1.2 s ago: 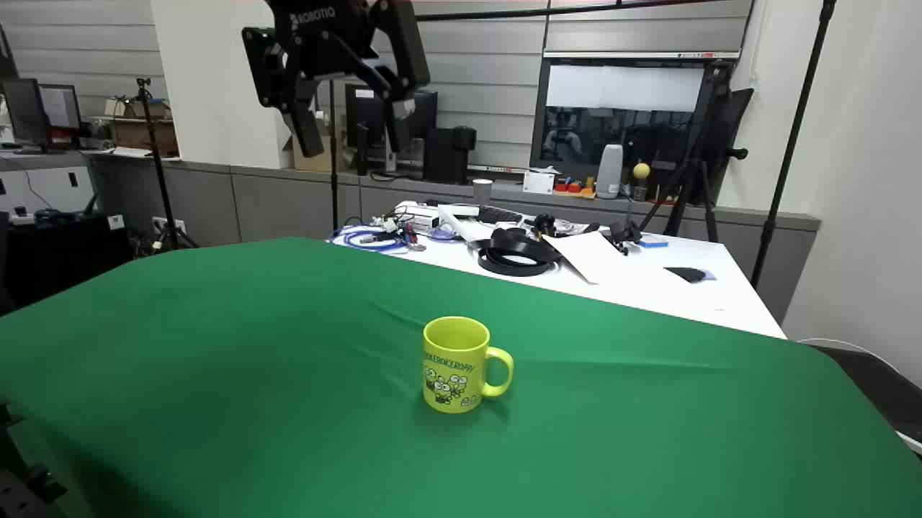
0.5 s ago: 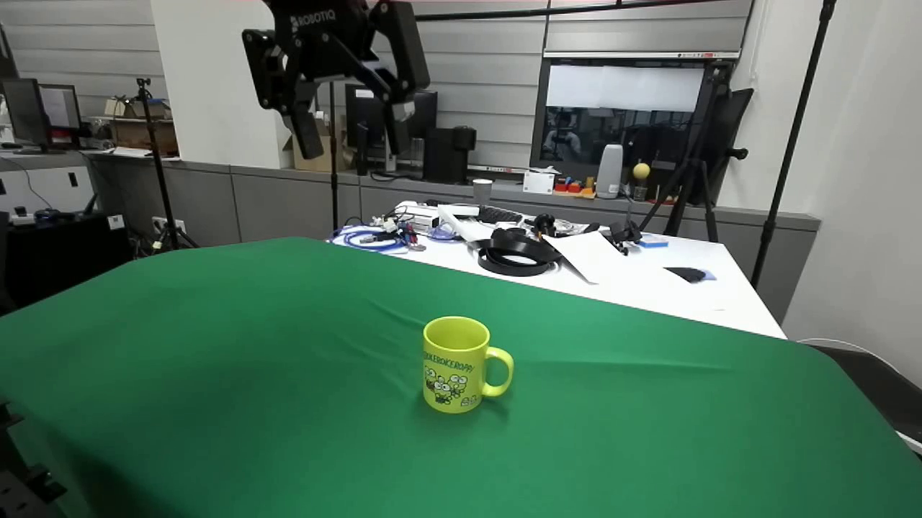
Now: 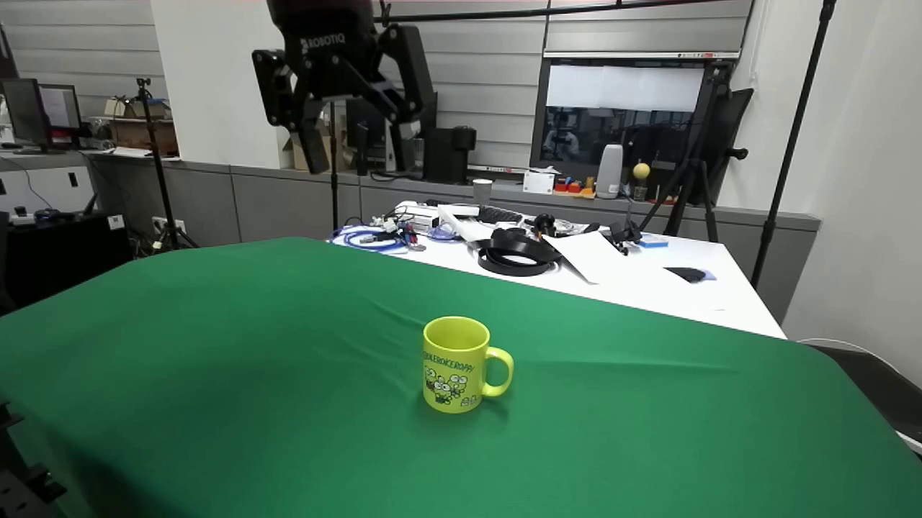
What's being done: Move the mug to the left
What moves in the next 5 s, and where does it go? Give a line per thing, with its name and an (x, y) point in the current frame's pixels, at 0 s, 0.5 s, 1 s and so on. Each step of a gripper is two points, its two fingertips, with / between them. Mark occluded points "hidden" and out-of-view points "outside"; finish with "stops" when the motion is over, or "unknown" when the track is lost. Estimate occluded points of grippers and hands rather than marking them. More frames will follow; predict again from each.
yellow-green cartoon mug: (461, 366) (461, 366) (461, 366) (461, 366) (461, 366) (467, 361) (473, 357) (471, 351) (436, 335) (402, 322) (388, 333)
black two-finger gripper: (320, 173)/(405, 168) (359, 236)/(441, 237) (393, 293)/(472, 298) (387, 309)/(464, 312) (382, 325)/(457, 325) (402, 333)/(453, 332) (422, 341)/(449, 340) (432, 344)/(441, 343) (402, 331)/(411, 329) (374, 321)/(382, 318) (367, 332)/(380, 325)

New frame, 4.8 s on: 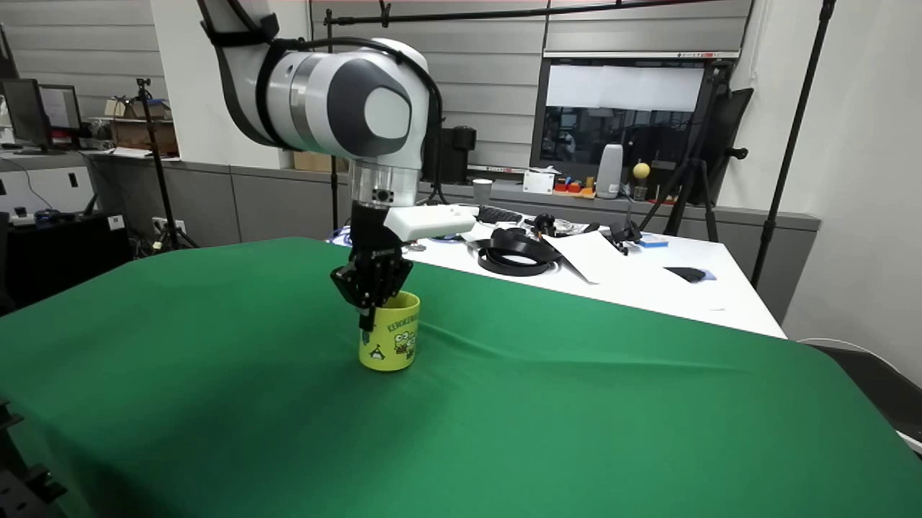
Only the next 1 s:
black two-finger gripper: (366, 331)/(375, 327) (367, 331)/(390, 319) (369, 288)/(421, 272)

